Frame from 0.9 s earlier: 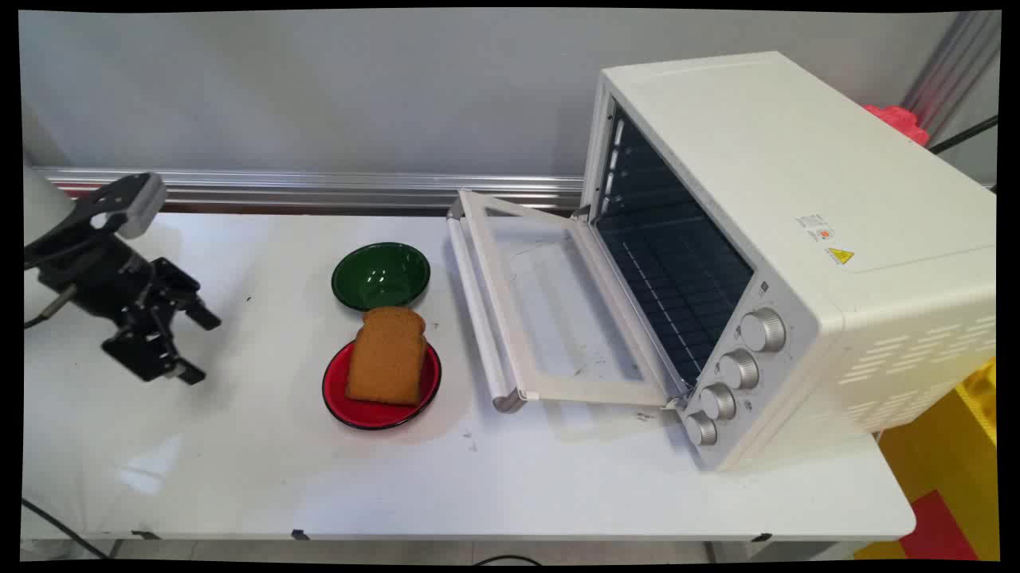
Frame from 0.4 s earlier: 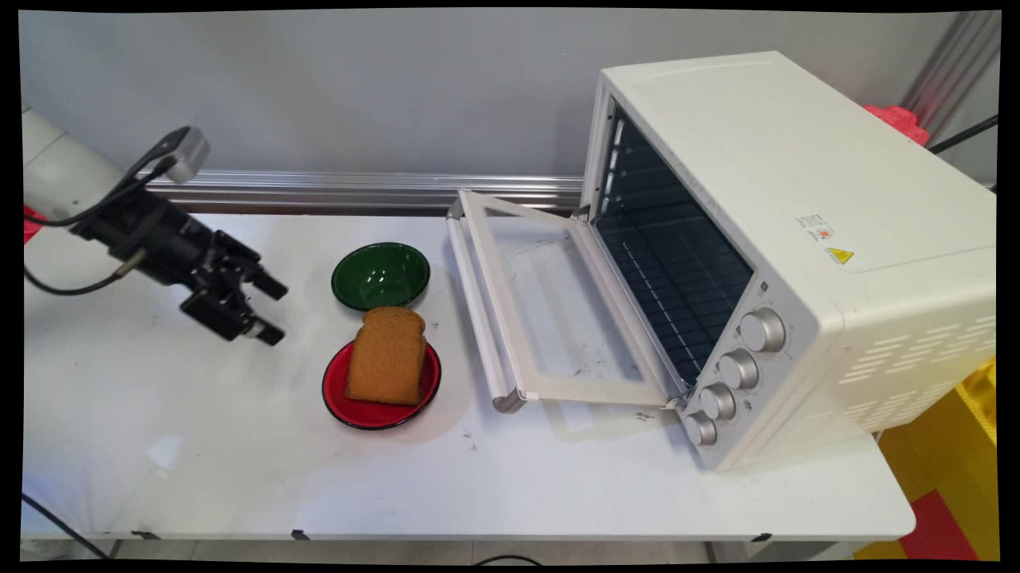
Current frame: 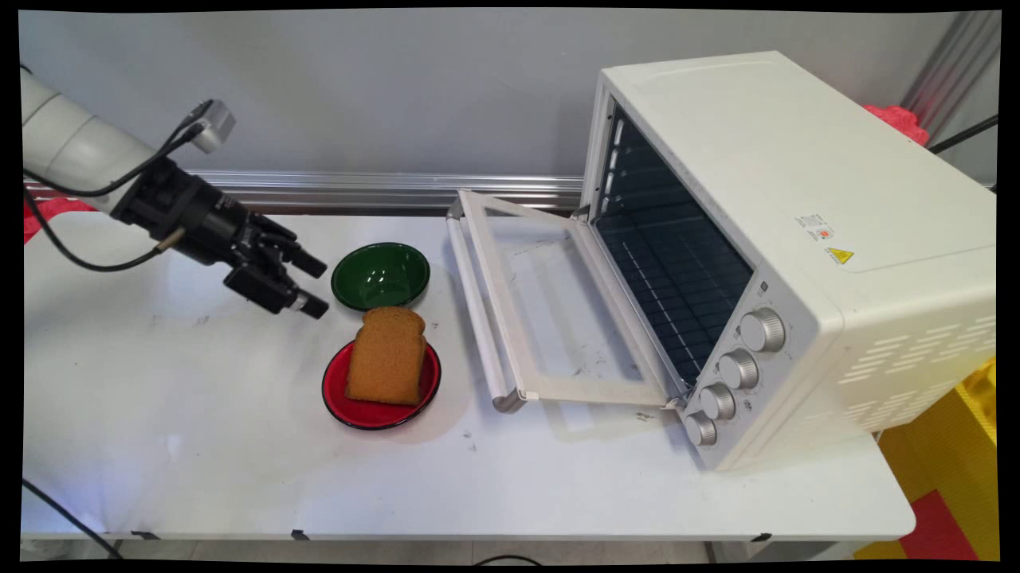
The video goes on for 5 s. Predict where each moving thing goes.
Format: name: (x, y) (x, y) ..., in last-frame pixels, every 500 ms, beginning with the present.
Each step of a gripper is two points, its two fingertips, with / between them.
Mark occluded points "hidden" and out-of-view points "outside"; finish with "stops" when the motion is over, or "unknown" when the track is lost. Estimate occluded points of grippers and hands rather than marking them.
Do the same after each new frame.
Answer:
toaster oven glass door: (553, 299) (553, 299) (553, 299) (553, 299) (553, 299) (553, 299) (553, 299) (553, 299) (555, 296) (557, 292) (569, 280)
black robot gripper: (324, 312)/(324, 271) (352, 300)/(349, 271) (370, 285)/(368, 277) (392, 289)/(391, 282) (418, 299)/(416, 291) (439, 311)/(439, 303) (456, 317)/(456, 309) (465, 320)/(465, 312) (477, 314)/(477, 306) (490, 307)/(490, 299) (507, 282)/(507, 274)

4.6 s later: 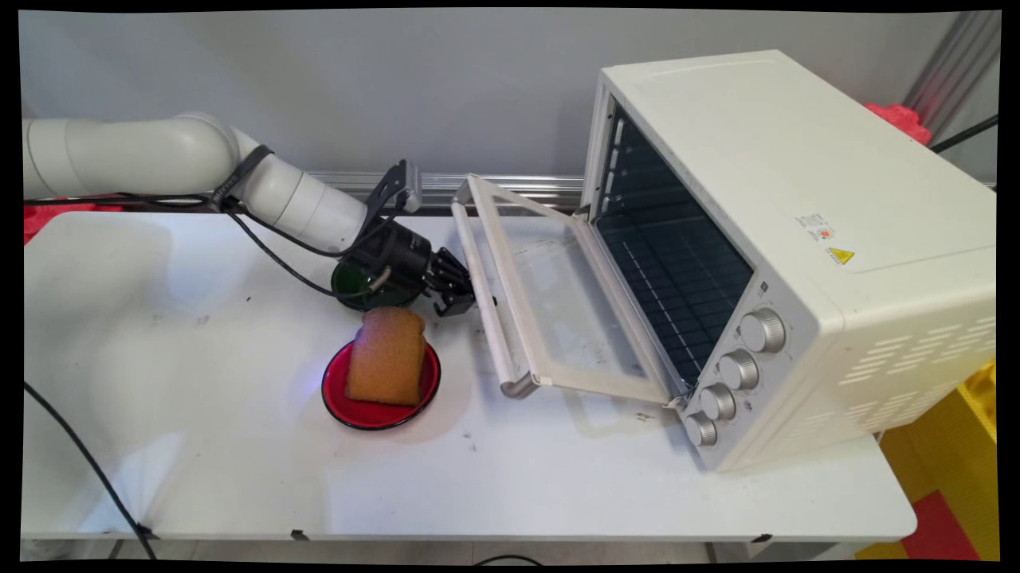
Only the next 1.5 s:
toaster oven glass door: (558, 291) (571, 277) (589, 262) (628, 243)
black robot gripper: (492, 306)/(492, 298) (510, 277)/(510, 269) (529, 249)/(529, 241) (549, 229)/(549, 221)

